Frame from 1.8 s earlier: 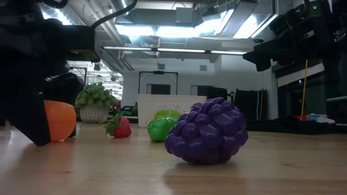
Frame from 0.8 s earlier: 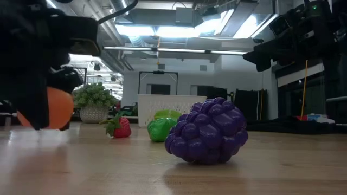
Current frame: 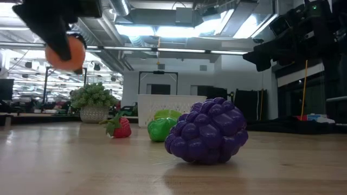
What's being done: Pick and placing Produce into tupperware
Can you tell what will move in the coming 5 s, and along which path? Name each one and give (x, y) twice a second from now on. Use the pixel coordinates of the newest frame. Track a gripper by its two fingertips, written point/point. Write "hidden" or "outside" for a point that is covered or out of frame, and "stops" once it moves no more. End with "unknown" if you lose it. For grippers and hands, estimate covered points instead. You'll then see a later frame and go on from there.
orange toy fruit: (65, 53) (85, 39) (104, 25) (113, 24) (119, 27) (124, 31) (128, 39) (136, 48) (150, 55) (164, 62) (158, 62)
robot's left gripper: (80, 73)/(69, 61) (110, 45)/(102, 36) (129, 30)/(120, 18) (129, 36)/(122, 25) (136, 38)/(130, 27) (140, 33)/(140, 23) (136, 43)/(141, 37) (142, 53)/(148, 48) (165, 57)/(171, 53) (171, 67)/(176, 65) (164, 69)/(166, 68)
robot's right gripper: (254, 50)/(243, 57) (254, 50)/(243, 57) (254, 51)/(243, 57) (254, 51)/(243, 57) (254, 51)/(243, 57) (254, 51)/(243, 57) (254, 51)/(243, 57) (252, 52)/(242, 58) (252, 53)/(242, 59) (253, 57)/(243, 63) (253, 56)/(243, 62)

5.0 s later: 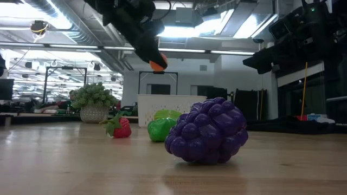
orange toy fruit: (158, 62) (161, 69) (159, 94) (158, 108) (158, 105) (161, 95) (159, 99) (157, 102) (156, 105) (157, 109) (157, 113)
robot's left gripper: (164, 69)/(166, 68) (166, 77)/(167, 75) (167, 96)/(167, 95) (165, 115)/(165, 115) (166, 105)/(166, 104) (165, 99)/(164, 97) (165, 99)/(164, 98) (160, 106)/(159, 105) (163, 105)/(162, 104) (165, 108)/(164, 108) (163, 108)/(163, 109)

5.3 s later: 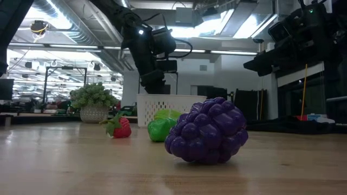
robot's left gripper: (164, 108)/(164, 109) (164, 108)/(165, 107) (165, 100)/(165, 99) (163, 63)/(161, 58) (147, 54)/(141, 49) (141, 40)/(129, 32) (134, 29)/(114, 16) (131, 37)/(112, 29) (129, 42)/(109, 35) (129, 42)/(109, 36) (128, 45)/(108, 38)
robot's right gripper: (254, 60)/(243, 66) (254, 60)/(243, 66) (254, 60)/(243, 66) (255, 59)/(244, 65) (255, 57)/(244, 62) (261, 45)/(248, 53) (240, 42)/(234, 50) (216, 59)/(222, 67) (213, 74)/(222, 81) (212, 74)/(221, 80) (214, 98)/(222, 100)

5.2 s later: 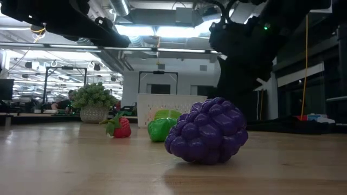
red toy fruit: hidden hidden hidden hidden hidden hidden hidden hidden hidden (221, 40) (232, 45)
robot's left gripper: (128, 45)/(108, 38) (127, 46)/(108, 38) (125, 50)/(105, 43) (125, 51)/(105, 44) (125, 51)/(105, 45) (125, 51)/(104, 45) (125, 51)/(104, 45) (125, 51)/(105, 45) (129, 54)/(114, 47) (135, 54)/(126, 46) (139, 52)/(134, 44)
robot's right gripper: (215, 106)/(223, 106) (210, 105)/(220, 106) (204, 104)/(219, 106) (200, 106)/(218, 109) (199, 133)/(218, 131) (199, 135)/(217, 133) (203, 135)/(214, 134) (202, 121)/(211, 121) (201, 60)/(206, 65) (214, 47)/(217, 50) (225, 43)/(223, 48)

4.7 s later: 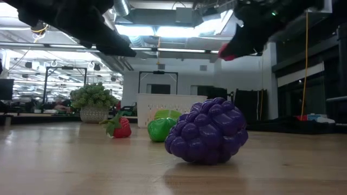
red toy fruit: (229, 51) (234, 40) (227, 44) (215, 51) (198, 60) (183, 66) (175, 74) (176, 76) (176, 80) (181, 96) (178, 114)
robot's left gripper: (136, 55)/(128, 47) (141, 55)/(136, 48) (139, 52)/(135, 43) (139, 55)/(137, 47) (139, 58)/(139, 51) (139, 60)/(139, 54) (138, 65)/(137, 60) (137, 67)/(136, 63) stops
robot's right gripper: (221, 56)/(224, 59) (228, 40)/(224, 46) (224, 37)/(220, 43) (209, 55)/(207, 60) (189, 60)/(190, 63) (176, 70)/(178, 73) (167, 78)/(169, 80) (176, 83)/(178, 85) (173, 84)/(175, 86) (175, 103)/(177, 104) (173, 102)/(175, 103)

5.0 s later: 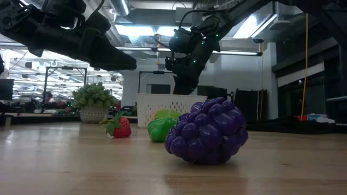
robot's left gripper: (137, 67)/(136, 63) (136, 69)/(135, 65) (136, 67)/(133, 64) (130, 56)/(120, 48) (116, 47)/(101, 37) (109, 52)/(82, 42) (101, 60)/(46, 40) (80, 74)/outside (46, 90)/outside (22, 120)/outside (22, 120)/outside
robot's right gripper: (173, 102)/(175, 103) (174, 90)/(176, 93) (188, 57)/(187, 61) (210, 66)/(206, 72) (208, 61)/(204, 68) (205, 58)/(203, 65) (206, 60)/(203, 66) (206, 65)/(203, 71) (195, 79)/(193, 85) (189, 73)/(187, 81) (190, 71)/(187, 80)

